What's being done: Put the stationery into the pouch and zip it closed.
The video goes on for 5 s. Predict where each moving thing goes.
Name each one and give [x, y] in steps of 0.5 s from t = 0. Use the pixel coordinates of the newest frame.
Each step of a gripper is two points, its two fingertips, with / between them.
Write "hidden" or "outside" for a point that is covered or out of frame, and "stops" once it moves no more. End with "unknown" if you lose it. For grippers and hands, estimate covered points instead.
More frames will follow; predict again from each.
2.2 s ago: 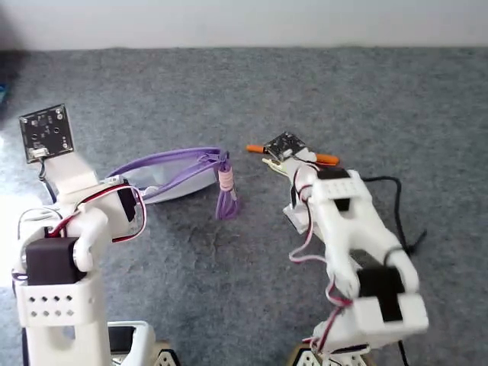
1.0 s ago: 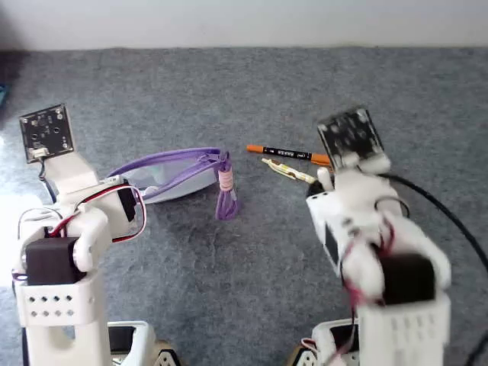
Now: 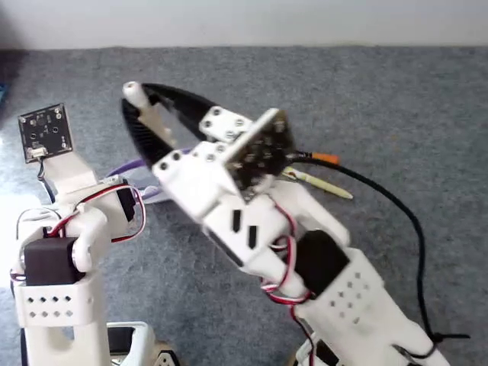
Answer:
beige pen: [151, 118] [129, 118] [118, 116] [153, 137] [165, 176] [165, 181] stops
right gripper: [124, 100]/[144, 85] [95, 99]/[114, 83] [83, 97]/[100, 81] [131, 120]/[148, 104] [184, 126]/[219, 96] [299, 150]/[343, 138] [316, 167]/[352, 152] [293, 169]/[322, 153] [271, 168]/[294, 153] [273, 172]/[286, 162] [277, 167]/[285, 160]

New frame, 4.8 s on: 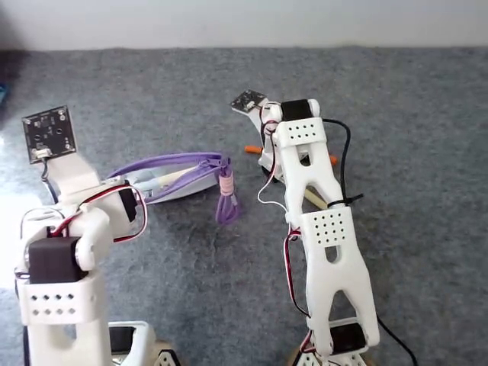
beige pen: [166, 180] [166, 180] [172, 178] [167, 172] [166, 171] [166, 171] [166, 174] [165, 176] [165, 172] stops
pale yellow pen: [302, 189] [313, 175] [319, 166] [248, 152] [172, 80] [171, 121] [177, 160] [170, 177] [168, 169] stops
left gripper: [127, 188]/[123, 183] [127, 188]/[123, 183] [131, 184]/[127, 179] [130, 169]/[126, 165] stops
right gripper: [274, 175]/[282, 167] [281, 156]/[289, 149] [297, 151]/[307, 144] [229, 122]/[251, 117] [154, 45]/[179, 39] [154, 90]/[175, 85] [173, 141]/[194, 136] [181, 166]/[200, 160] [188, 158]/[201, 153] [184, 155]/[198, 151] [181, 152]/[195, 148]

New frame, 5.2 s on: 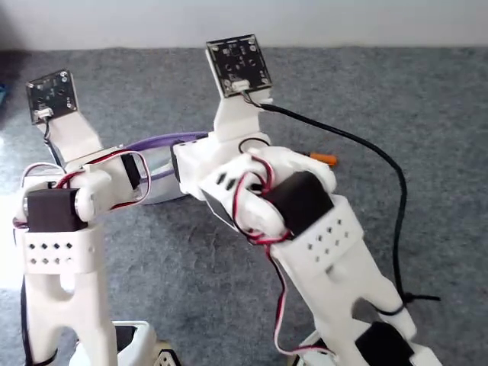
pale yellow pen: [168, 169] hidden hidden [168, 169] hidden hidden [169, 172] hidden [174, 165] stops
right gripper: [180, 151]/[194, 147] [162, 166]/[175, 160] [170, 164]/[183, 158] [175, 163]/[187, 157] [163, 167]/[175, 161] [172, 161]/[183, 155] [168, 154]/[178, 147] [159, 145]/[169, 138] [167, 145]/[177, 139] [173, 154]/[183, 148] [183, 154]/[193, 148]

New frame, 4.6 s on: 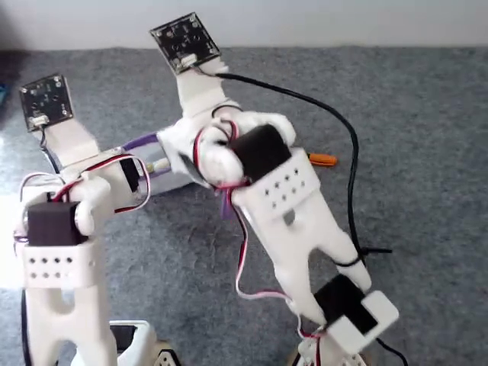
black marker with orange caps: [291, 155] [291, 155] [291, 155] [291, 155] [291, 155] [290, 162] [290, 181] [284, 175] [239, 130] [148, 79] [144, 96]
left gripper: [127, 167]/[124, 162] [128, 176]/[124, 172] [126, 177]/[123, 173] [126, 178]/[122, 174] [125, 179]/[121, 174] [125, 179]/[121, 175] [125, 179]/[121, 175] [125, 179]/[121, 175] [125, 171]/[121, 167] [124, 158]/[120, 153] [124, 158]/[120, 153]
right gripper: [175, 155]/[185, 149] [185, 153]/[195, 148] [251, 142]/[275, 137] [275, 146]/[303, 137] [271, 159]/[298, 144] [271, 172]/[293, 156] [277, 185]/[290, 174] [277, 171]/[285, 165] [229, 120]/[242, 115] [135, 72]/[154, 64] [131, 85]/[149, 78]

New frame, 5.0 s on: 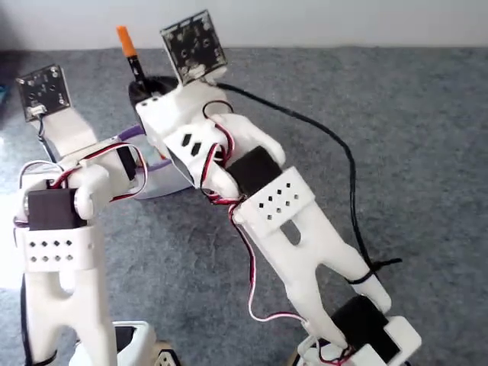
purple-trimmed mesh zipper pouch: [163, 160] [164, 159] [165, 157] [181, 147] [179, 154] [176, 160] [174, 165] [175, 167] [175, 170] stops
pale yellow pen: hidden [172, 161] [172, 159] [183, 148] [182, 151] [181, 153] [181, 156] [181, 159] [181, 163] stops
black marker with orange caps: [144, 96] [169, 151] hidden hidden hidden hidden hidden hidden hidden hidden hidden
left gripper: [124, 158]/[120, 153] [124, 157]/[120, 153] [125, 155]/[121, 150] [139, 150]/[135, 146] [136, 152]/[132, 147] [133, 154]/[130, 149] [132, 156]/[128, 152] [133, 161]/[129, 156] [133, 165]/[129, 160] stops
right gripper: [131, 85]/[149, 78] [183, 117]/[225, 111] [212, 130]/[221, 124] [274, 150]/[302, 148] [287, 161]/[315, 160] [300, 171]/[328, 172] [302, 181]/[331, 179] [287, 189]/[321, 180] [273, 197]/[311, 181] [256, 196]/[293, 175] [238, 187]/[270, 167]

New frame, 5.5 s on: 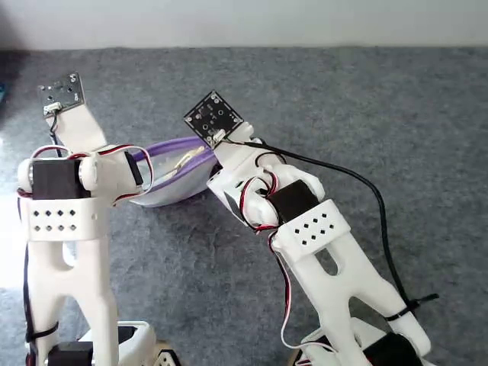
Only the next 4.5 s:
purple-trimmed mesh zipper pouch: [175, 172] [178, 174] [192, 174] [228, 173] [274, 174] [320, 174] [316, 168] [308, 170] [304, 172] [304, 172]
beige pen: [173, 174] [175, 175] [186, 178] hidden hidden hidden hidden hidden hidden hidden
pale yellow pen: [181, 164] [183, 168] [194, 173] [229, 178] [277, 182] [324, 185] hidden hidden hidden hidden
left gripper: [133, 166]/[130, 162] [133, 166]/[130, 162] [165, 164]/[139, 159] [206, 157]/[162, 153] [239, 147]/[189, 145] [273, 138]/[217, 137] [235, 184]/[175, 179] [216, 219]/[155, 211] [220, 220]/[161, 212] [248, 220]/[206, 204]
right gripper: [220, 179]/[247, 158] [229, 182]/[243, 170] [239, 195]/[248, 188] [254, 207]/[263, 200] [269, 215]/[279, 208] [285, 222]/[296, 215] [286, 210]/[297, 204] [275, 207]/[287, 201] [267, 208]/[280, 201] [268, 209]/[281, 202]

